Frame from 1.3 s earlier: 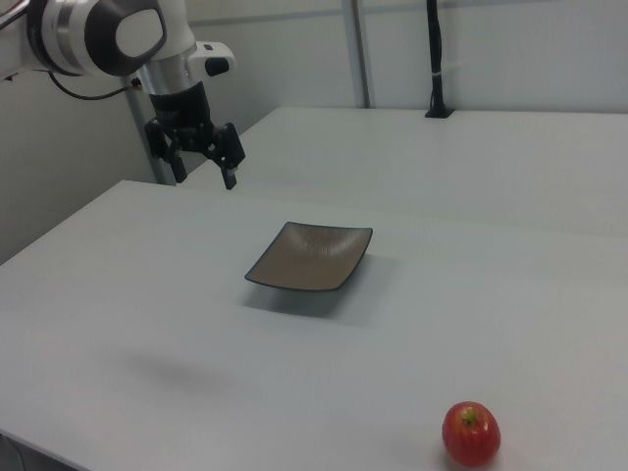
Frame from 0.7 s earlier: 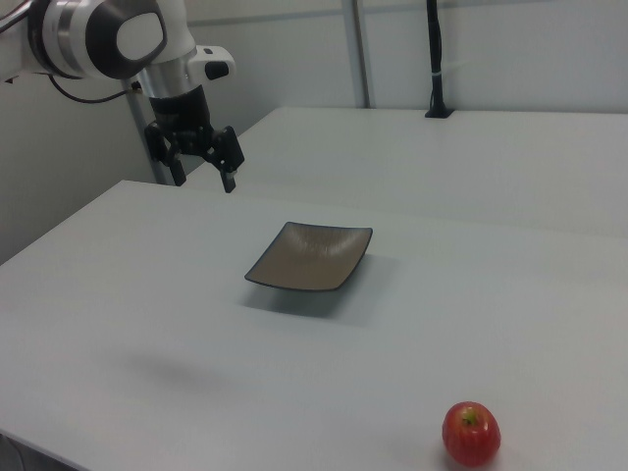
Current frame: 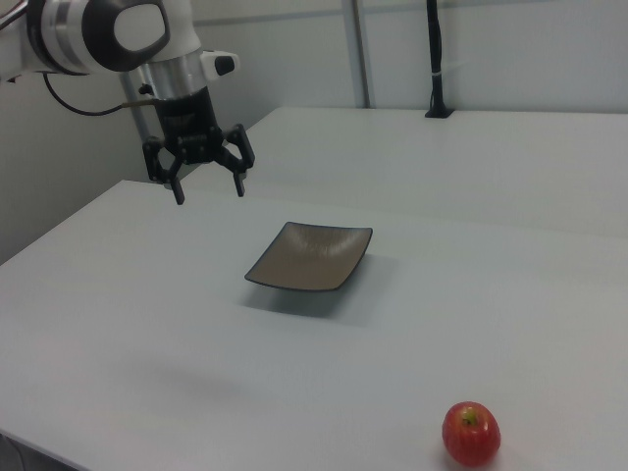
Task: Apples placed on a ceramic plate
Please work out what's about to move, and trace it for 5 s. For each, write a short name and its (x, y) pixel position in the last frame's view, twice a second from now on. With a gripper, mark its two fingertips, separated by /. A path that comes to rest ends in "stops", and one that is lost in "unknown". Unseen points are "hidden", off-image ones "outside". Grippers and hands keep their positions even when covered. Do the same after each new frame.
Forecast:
red apple: (471, 434) (471, 434) (471, 434) (471, 434) (471, 434) (471, 434) (471, 434) (471, 434) (472, 434) (470, 424) (451, 370)
gripper: (240, 195)/(185, 202) (255, 201)/(197, 208) (321, 208)/(258, 217) (424, 261)/(355, 271) (463, 344)/(397, 347) (488, 403)/(424, 405) (501, 422)/(437, 425) (508, 438)/(443, 441) (503, 448)/(450, 450) (503, 447)/(451, 450) (482, 375)/(431, 379)

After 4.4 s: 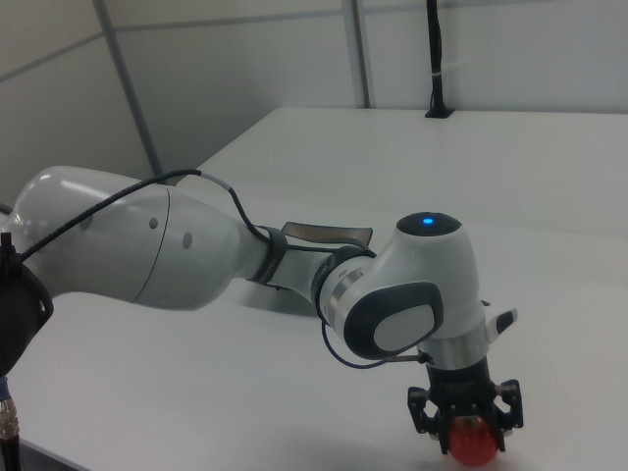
red apple: (472, 435) (461, 385) (398, 311) (331, 236) (307, 222) (312, 242) (312, 245) (313, 249) stops
gripper: (502, 448)/(451, 450) (496, 406)/(445, 410) (417, 278)/(366, 281) (335, 223)/(292, 225) (325, 225)/(291, 226) (329, 255)/(298, 258) (329, 261)/(297, 263) (334, 243)/(294, 248) (324, 209)/(282, 214) (265, 156)/(217, 155) (198, 184)/(154, 174)

